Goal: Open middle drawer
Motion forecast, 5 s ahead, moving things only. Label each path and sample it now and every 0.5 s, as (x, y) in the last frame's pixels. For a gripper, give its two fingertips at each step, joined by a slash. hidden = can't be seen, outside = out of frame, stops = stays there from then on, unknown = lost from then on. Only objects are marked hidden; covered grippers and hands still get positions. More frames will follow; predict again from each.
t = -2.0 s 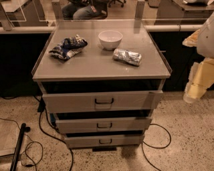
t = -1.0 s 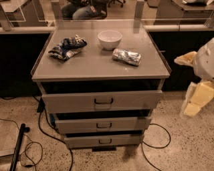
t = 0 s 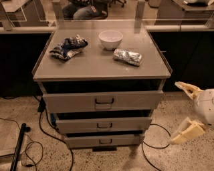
robot gripper: (176, 83)/(170, 142) (171, 85)/(165, 143) (157, 91)/(151, 147) (148, 95)/(142, 146) (141, 98)/(136, 145) (136, 101)/(135, 144) (136, 102)/(134, 144) (137, 106)/(135, 145) (134, 110)/(133, 148) (131, 114)/(132, 151) (129, 115)/(130, 150)

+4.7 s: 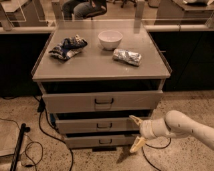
gray drawer with black handle: (104, 123) (104, 123) (104, 123) (104, 123) (104, 123) (103, 124) (103, 126) (103, 129) (104, 130) stops
robot gripper: (130, 116)/(131, 152) (128, 115)/(130, 150) (126, 114)/(126, 146) (125, 113)/(125, 144) (124, 113)/(122, 139) (123, 116)/(121, 131) (122, 121)/(121, 130) (123, 126)/(122, 132) (123, 127)/(123, 134) (124, 129)/(124, 134) (124, 129)/(124, 134)

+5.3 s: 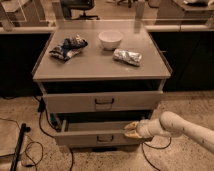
gray drawer with black handle: (104, 131) (104, 131) (104, 132) (104, 134) (104, 138) stops
robot gripper: (124, 128)/(124, 134) (135, 128)/(135, 155) (136, 128)/(134, 157) (135, 132)/(133, 150) (133, 140)/(133, 146) (133, 140)/(133, 147) (133, 141)/(133, 148) (134, 140)/(134, 153) (135, 139)/(134, 159) (136, 138)/(135, 158) (137, 138)/(135, 157)

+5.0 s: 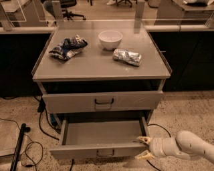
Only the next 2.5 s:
gray drawer with black handle: (104, 139) (104, 142) (104, 145) stops
robot gripper: (137, 138)/(135, 157) (139, 146)/(138, 154) (142, 152)/(141, 158) (144, 154)/(144, 160) (144, 153)/(144, 159) (145, 148)/(146, 168)

